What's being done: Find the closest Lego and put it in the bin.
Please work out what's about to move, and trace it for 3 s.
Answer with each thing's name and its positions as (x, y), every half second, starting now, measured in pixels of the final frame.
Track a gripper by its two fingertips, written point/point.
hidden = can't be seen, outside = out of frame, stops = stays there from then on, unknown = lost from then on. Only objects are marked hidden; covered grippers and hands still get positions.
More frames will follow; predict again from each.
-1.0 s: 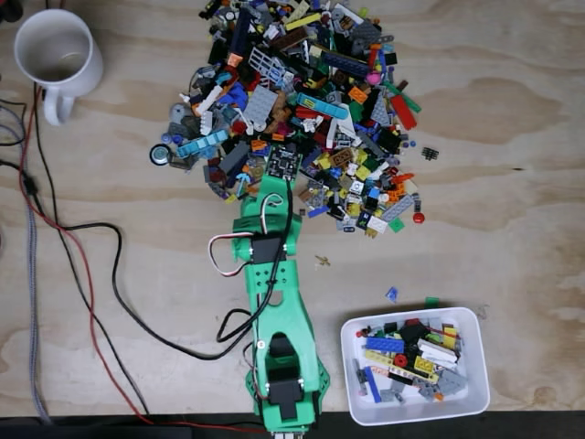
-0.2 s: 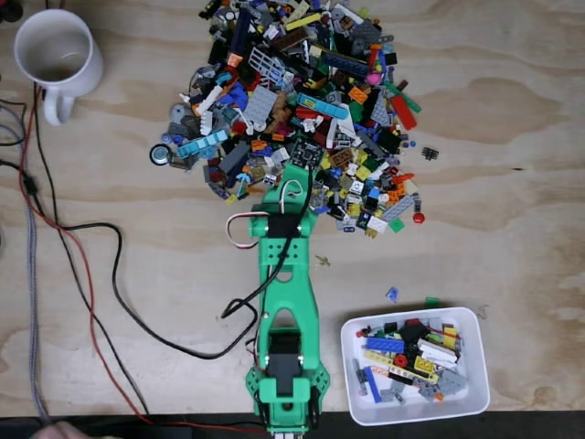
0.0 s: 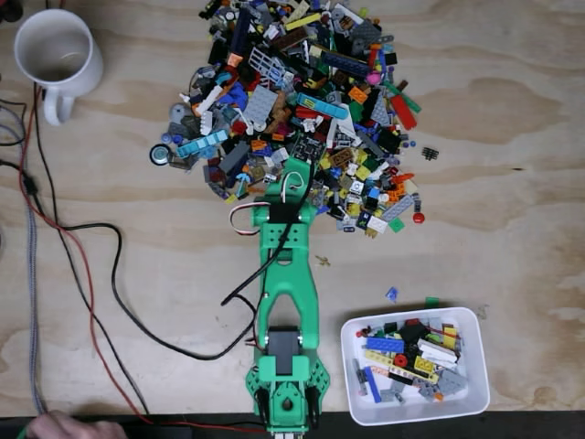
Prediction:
gripper: (291, 207)/(283, 218) (275, 203)/(269, 215) (282, 202)/(277, 213) (278, 201)/(277, 204) (291, 202)/(288, 205) (401, 312)/(397, 313) (426, 346)/(408, 346)

